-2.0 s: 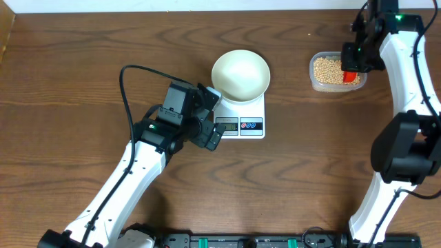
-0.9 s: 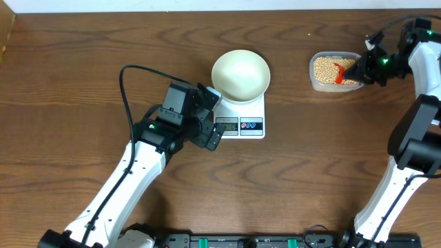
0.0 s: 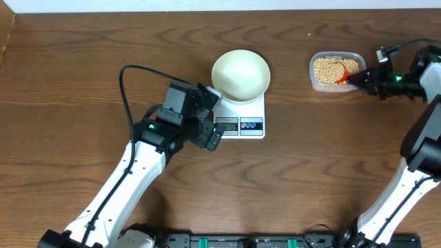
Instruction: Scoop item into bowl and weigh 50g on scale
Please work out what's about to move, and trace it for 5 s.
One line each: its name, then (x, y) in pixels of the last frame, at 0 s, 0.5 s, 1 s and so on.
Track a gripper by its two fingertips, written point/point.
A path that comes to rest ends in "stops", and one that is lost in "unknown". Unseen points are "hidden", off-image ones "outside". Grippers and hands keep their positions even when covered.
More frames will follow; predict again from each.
red measuring scoop: (340, 74) (345, 70) (326, 64) (308, 57) (289, 51) (258, 67) (251, 69) (244, 72) (247, 70) (252, 67) (252, 68)
robot's right gripper: (348, 79)/(348, 79) (354, 75)/(354, 75) (358, 72)/(358, 72) (342, 66)/(342, 66) (297, 57)/(297, 57) (266, 70)/(266, 70) (258, 78)/(258, 78) (250, 75)/(250, 75) (254, 71)/(254, 71) (259, 68)/(259, 68) (260, 69)/(260, 69)

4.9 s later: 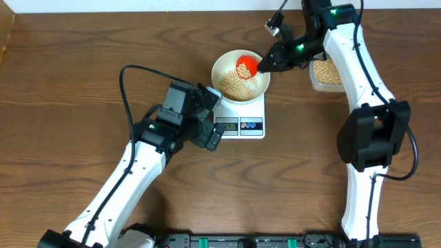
red measuring scoop: (252, 68) (254, 72) (251, 72) (254, 63) (253, 62) (252, 63) (249, 66) (249, 64) (252, 60) (247, 66) (237, 68)
robot's right gripper: (259, 69)/(259, 69) (260, 74)/(260, 74) (256, 74)/(256, 74) (260, 65)/(260, 65) (261, 63)/(261, 63) (261, 63)/(261, 63) (253, 73)/(253, 73) (253, 68)/(253, 68) (261, 61)/(261, 61) (253, 69)/(253, 69) (245, 73)/(245, 73)

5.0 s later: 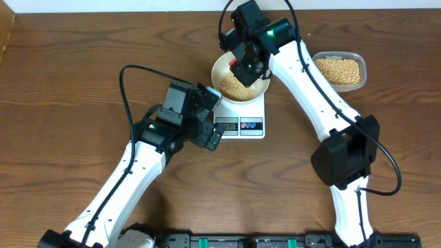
red measuring scoop: (237, 68) (254, 62) (259, 55) (264, 54) (298, 47) (328, 57) (358, 67) (351, 72) (344, 76) (342, 78) (340, 79)
robot's right gripper: (245, 73)/(245, 73) (260, 64)/(260, 64) (266, 58)/(266, 58) (265, 58)/(265, 58) (315, 49)/(315, 49) (359, 64)/(359, 64) (355, 64)/(355, 64) (348, 59)/(348, 59) (327, 64)/(354, 79) (333, 63)/(362, 74) (333, 58)/(362, 69)

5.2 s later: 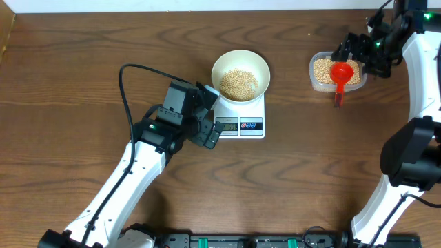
robot's right gripper: (333, 57)/(362, 70) (334, 63)/(363, 77) (389, 7)/(440, 12) (370, 78)/(416, 83) (353, 122)/(391, 129) (348, 134)/(384, 142) stops

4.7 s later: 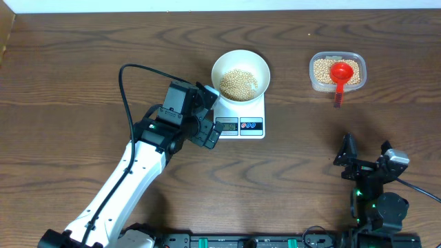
robot's left gripper: (192, 110)/(220, 128) (192, 110)/(220, 128) (191, 114)/(219, 131) (191, 114)/(219, 131) (191, 114)/(219, 131) (190, 109)/(219, 127) (172, 102)/(207, 123) (152, 111)/(193, 133) (151, 118)/(190, 132) (157, 123)/(194, 135) (156, 130)/(191, 140)

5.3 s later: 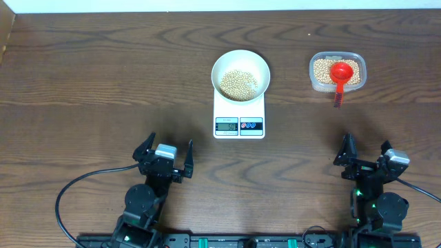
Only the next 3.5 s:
robot's left gripper: (155, 133)/(190, 143) (151, 136)/(187, 145) (134, 137)/(171, 141) stops

